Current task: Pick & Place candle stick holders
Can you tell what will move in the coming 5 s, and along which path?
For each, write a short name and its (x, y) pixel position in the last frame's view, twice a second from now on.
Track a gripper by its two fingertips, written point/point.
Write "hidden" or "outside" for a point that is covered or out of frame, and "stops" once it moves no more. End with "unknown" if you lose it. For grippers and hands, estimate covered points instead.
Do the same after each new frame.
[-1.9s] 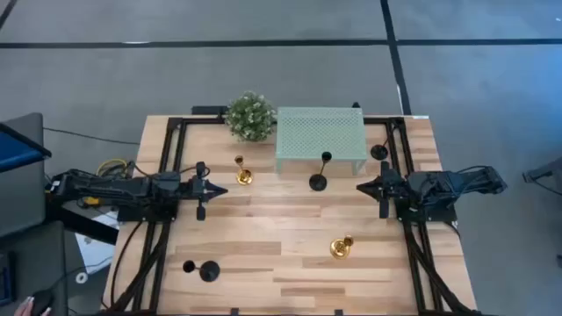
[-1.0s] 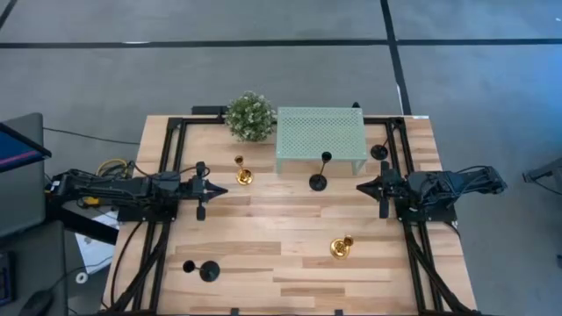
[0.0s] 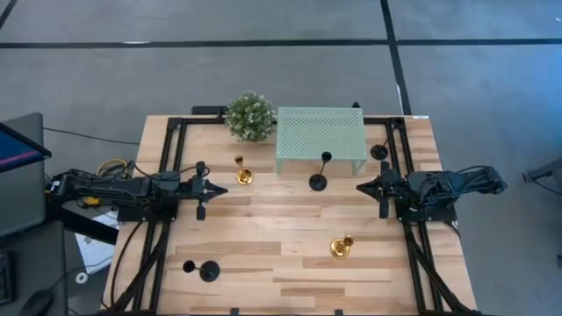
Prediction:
robot's left gripper: (228, 191)/(228, 191) (229, 190)/(229, 190) (229, 190)/(229, 190) (229, 189)/(229, 190) (229, 189)/(229, 189) (229, 187)/(229, 187) (235, 188)/(235, 188) (249, 199)/(249, 199) (250, 202)/(250, 202) (250, 201)/(250, 202) (251, 194)/(251, 194)
robot's right gripper: (356, 187)/(356, 186) (356, 187)/(356, 186) (356, 187)/(356, 186) (356, 187)/(356, 186) (356, 187)/(356, 186) (356, 186)/(356, 186) (357, 188)/(357, 188) (356, 202)/(356, 202) (367, 223)/(367, 223) (365, 220)/(365, 220) (360, 206)/(360, 206)

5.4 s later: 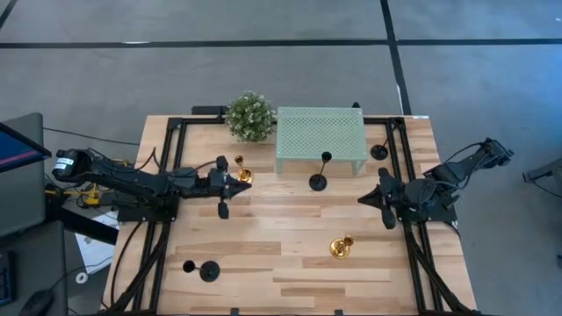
gold candlestick holder: (342, 247) (342, 247) (342, 247) (342, 247) (342, 247) (342, 247) (342, 249) (342, 251) (341, 238) (341, 216) (340, 193)
robot's left gripper: (252, 184)/(252, 184) (252, 188)/(252, 189) (252, 188)/(252, 189) (251, 194)/(251, 195) stops
robot's right gripper: (358, 200)/(358, 200) (357, 198)/(357, 198) (357, 198)/(357, 198) (363, 222)/(363, 222) (357, 232)/(357, 232) (350, 246)/(347, 237) (343, 253)/(341, 245) (341, 252)/(340, 249) (339, 250)/(339, 249) (341, 229)/(340, 229) (339, 188)/(339, 187)

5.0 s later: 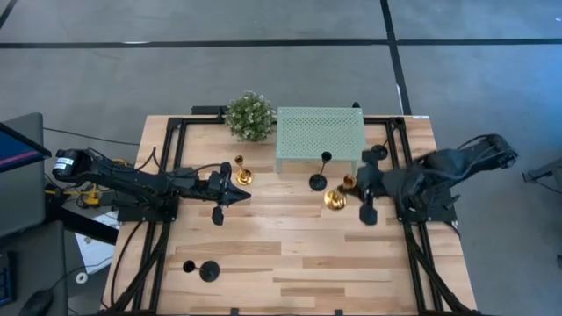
gold candlestick holder: (340, 193) (343, 142) (336, 110) (333, 99) (336, 100) (337, 101) (338, 103) stops
robot's right gripper: (339, 188)/(339, 187) (343, 137)/(343, 137) (335, 106)/(335, 106) (331, 95)/(331, 94) (334, 95)/(334, 95) (334, 96)/(334, 96) (335, 98)/(335, 98) (334, 102)/(334, 102) (332, 106)/(334, 103) (338, 110)/(343, 102) (363, 127)/(368, 119)

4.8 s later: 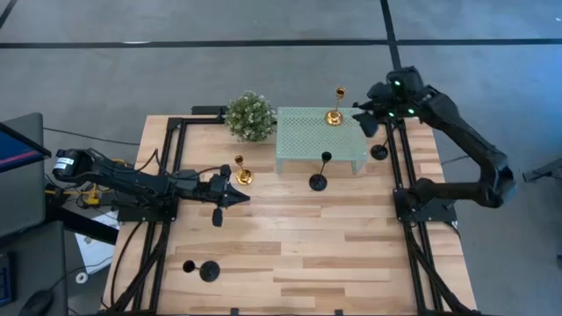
robot's left gripper: (250, 198)/(250, 199) (250, 198)/(250, 199) (250, 198)/(250, 199) (250, 198)/(250, 199) (250, 198)/(250, 199) (250, 198)/(250, 199) (250, 194)/(250, 194) (250, 194)/(250, 194) (242, 185)/(242, 185) (241, 183)/(242, 185) (239, 174)/(245, 183)
robot's right gripper: (352, 118)/(358, 109) (373, 142)/(374, 136) (382, 168)/(382, 165) (365, 188)/(365, 188) (350, 202)/(350, 202) (348, 211)/(348, 211) stops

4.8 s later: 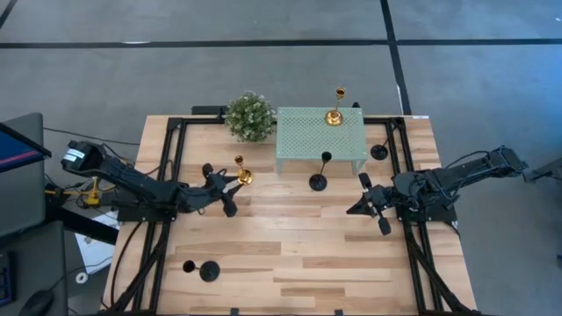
gold candlestick holder: (243, 171) (243, 171) (243, 171) (243, 171) (243, 171) (242, 170) (242, 169) (250, 170) (258, 171) (269, 154) (289, 129)
robot's left gripper: (240, 177)/(244, 183) (235, 166)/(244, 177) (236, 161)/(245, 169) (238, 159)/(246, 166) (240, 162)/(247, 168) (243, 164)/(246, 167) (245, 167)/(246, 167) (248, 172)/(249, 173) (257, 170)/(258, 171) (270, 145)/(270, 146) (292, 122)/(292, 123)

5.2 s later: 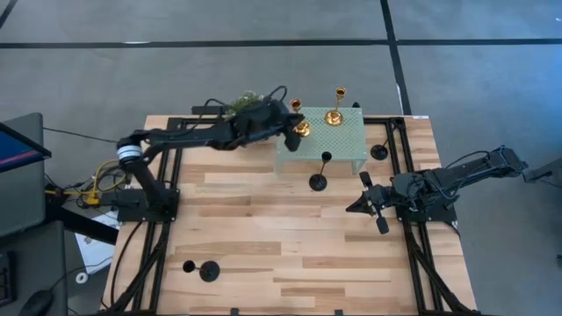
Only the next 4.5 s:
gold candlestick holder: (299, 119) (307, 108) (308, 104) (308, 106) stops
robot's left gripper: (302, 115)/(303, 116) (308, 103)/(308, 103) (311, 101)/(312, 102) (310, 104)/(311, 105) (311, 106)/(312, 107) (310, 104)/(313, 107) (311, 105)/(317, 112) (307, 108)/(314, 117) (288, 117)/(294, 127) (276, 150)/(278, 159)

